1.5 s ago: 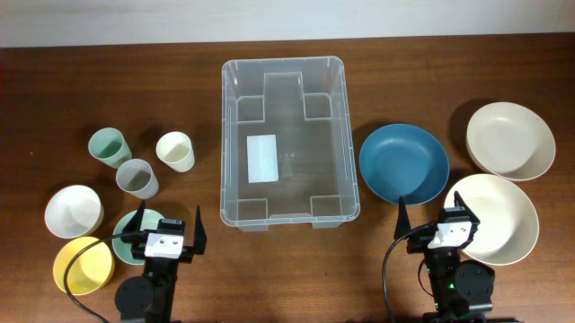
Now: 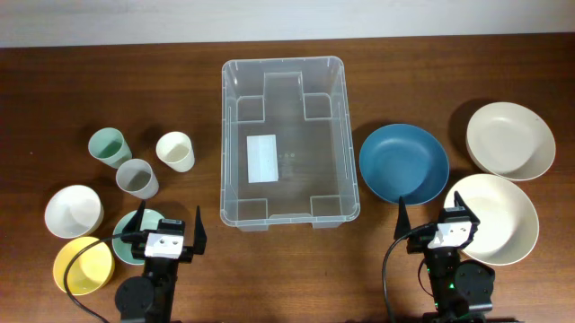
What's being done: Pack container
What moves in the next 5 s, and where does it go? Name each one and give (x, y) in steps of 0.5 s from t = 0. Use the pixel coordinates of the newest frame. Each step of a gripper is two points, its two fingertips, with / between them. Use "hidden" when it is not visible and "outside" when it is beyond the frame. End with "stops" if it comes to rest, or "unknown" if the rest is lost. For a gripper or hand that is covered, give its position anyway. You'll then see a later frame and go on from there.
robot's left gripper: (146, 201)/(196, 207) (146, 201)/(196, 207) (146, 201)/(196, 207) (146, 201)/(196, 207) (146, 201)/(196, 207) (146, 201)/(196, 207) (146, 201)/(196, 207) (143, 202)/(194, 206) (132, 199)/(185, 200) (130, 207)/(183, 208) (129, 189)/(182, 186)
robot's right gripper: (403, 198)/(451, 194) (403, 198)/(451, 194) (403, 198)/(451, 194) (403, 198)/(451, 194) (403, 198)/(451, 194) (403, 198)/(451, 194) (403, 198)/(451, 194) (403, 198)/(451, 194) (404, 205)/(450, 204) (412, 175)/(461, 176) (428, 136)/(480, 140)

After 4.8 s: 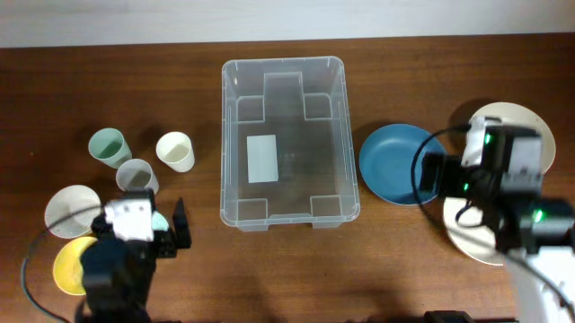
blue bowl: (404, 164) (404, 164) (404, 164) (404, 164) (402, 160) (402, 144) (398, 108) (345, 89) (287, 119) (293, 131) (294, 130)
robot's left gripper: (125, 201)/(179, 198) (138, 175)/(187, 171) (139, 170)/(188, 165) (139, 168)/(188, 163) (139, 167)/(188, 163) (138, 165)/(188, 160) (138, 164)/(187, 159) (138, 164)/(187, 159) (138, 164)/(187, 159) (138, 161)/(187, 157) (106, 178)/(155, 160)
robot's right gripper: (426, 159)/(477, 164) (426, 137)/(472, 142) (421, 150)/(460, 156) (423, 154)/(446, 159) (431, 164)/(437, 165) (431, 161)/(431, 161) (462, 110)/(462, 110) (363, 74)/(363, 74) (323, 111)/(323, 111) (320, 102)/(337, 97) (441, 86)/(475, 84)

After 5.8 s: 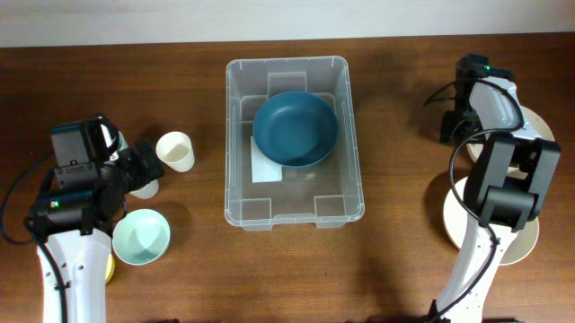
beige bowl: (510, 141) (491, 99) (472, 58) (404, 62) (302, 97) (300, 115) stops
cream bowl: (491, 219) (489, 223) (488, 226) (487, 228) (487, 228) (487, 228) (487, 228) (487, 228) (487, 228) (487, 228) (482, 198)
robot's right gripper: (453, 144)/(481, 146) (475, 147)/(475, 147) (449, 98)/(449, 98) (317, 87)/(318, 87) (281, 132)/(281, 132) (280, 135)/(287, 125) (398, 70)/(417, 67) (466, 143)/(488, 152) (439, 193)/(461, 206) (435, 195)/(459, 211) (451, 199)/(452, 200)

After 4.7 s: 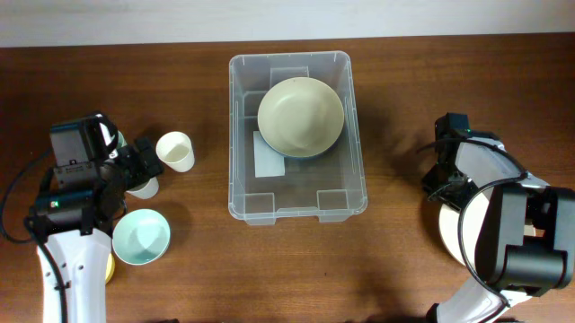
cream bowl: (487, 228) (479, 178) (470, 128) (435, 102) (357, 111) (297, 118) (301, 116) stops
cream cup: (175, 152) (175, 152) (175, 152) (175, 152) (175, 152) (175, 152) (175, 152) (175, 152) (176, 150) (178, 139) (181, 129)
robot's left gripper: (102, 174)/(149, 152) (102, 174)/(149, 152) (102, 174)/(149, 152) (102, 174)/(149, 152) (102, 174)/(149, 152) (102, 174)/(149, 152) (103, 170)/(150, 148) (146, 138)/(193, 129) (161, 151)/(204, 145) (172, 154)/(207, 151) (189, 141)/(189, 141)
robot's right gripper: (440, 198)/(457, 209) (453, 195)/(453, 195) (453, 159)/(453, 159) (351, 98)/(351, 97) (280, 137)/(280, 137) (282, 148)/(286, 123) (346, 98)/(391, 63) (438, 115)/(491, 119) (436, 116)/(487, 120) (436, 118)/(486, 123) (441, 120)/(483, 125)

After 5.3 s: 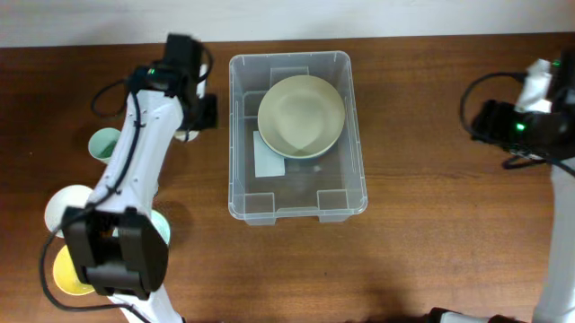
cream cup: (182, 123) hidden (299, 173) (326, 192) stops
grey cup: (137, 179) (137, 179) (137, 179) (137, 179) (137, 179) (137, 179) (137, 179) (137, 179) (141, 179) (152, 139) hidden
robot's left gripper: (201, 120)/(202, 120) (281, 144)/(281, 144) (318, 175)/(319, 175) (339, 195)/(345, 199) (331, 182)/(344, 189) (180, 99)/(211, 99) (138, 147)/(164, 140) (147, 170)/(171, 163) (158, 174)/(163, 172) (173, 130)/(173, 130) (291, 138)/(292, 138)
robot's right gripper: (477, 126)/(516, 140) (489, 129)/(527, 146) stops

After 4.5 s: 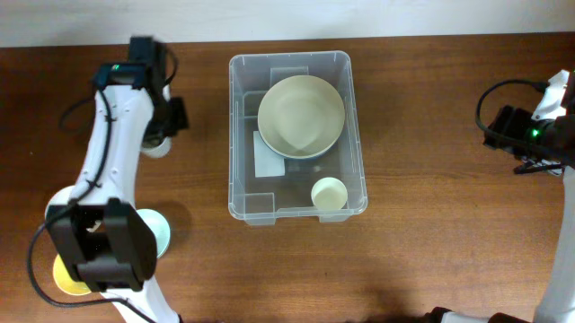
grey cup: (152, 139) hidden hidden (327, 190) stops
green cup: hidden hidden (110, 148) (110, 148) (110, 148) (111, 148) (125, 138) (157, 113) hidden hidden (324, 186)
robot's left gripper: (173, 130)/(173, 130) (291, 138)/(292, 138) (338, 180)/(338, 180) (326, 178)/(351, 191) (145, 116)/(182, 109) (113, 140)/(143, 128) (136, 142)/(136, 142) (160, 119)/(161, 119) (308, 147)/(309, 147) (337, 182)/(337, 182) (311, 173)/(343, 191)

